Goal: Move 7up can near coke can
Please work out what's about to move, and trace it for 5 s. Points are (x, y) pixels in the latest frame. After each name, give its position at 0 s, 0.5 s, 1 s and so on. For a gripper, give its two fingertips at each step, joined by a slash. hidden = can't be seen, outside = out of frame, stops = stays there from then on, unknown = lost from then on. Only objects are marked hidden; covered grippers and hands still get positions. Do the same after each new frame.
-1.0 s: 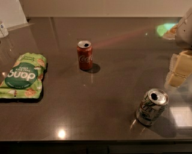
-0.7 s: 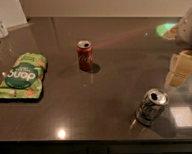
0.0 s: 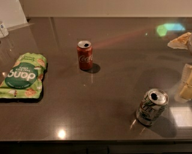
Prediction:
silver and green 7up can: (152, 107) (152, 107) (152, 107) (152, 107) (152, 107) (151, 105) (149, 100) (140, 82) (130, 64) (117, 58) (109, 57)
robot gripper: (168, 45)/(178, 100) (166, 55)/(179, 116) (158, 65)/(172, 131) (153, 72)/(163, 133) (148, 79)/(154, 129) (144, 88)/(146, 115) (141, 85)/(143, 108) (133, 68)/(133, 88) (124, 53)/(122, 68) (112, 48)/(109, 61) (104, 47)/(102, 60)

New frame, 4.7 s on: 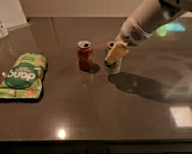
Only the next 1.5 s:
silver and green 7up can: (113, 57) (107, 57) (104, 59) (103, 60)
robot gripper: (108, 47)/(106, 60) (102, 48)/(100, 60) (99, 50)/(97, 62) (99, 50)/(96, 63)

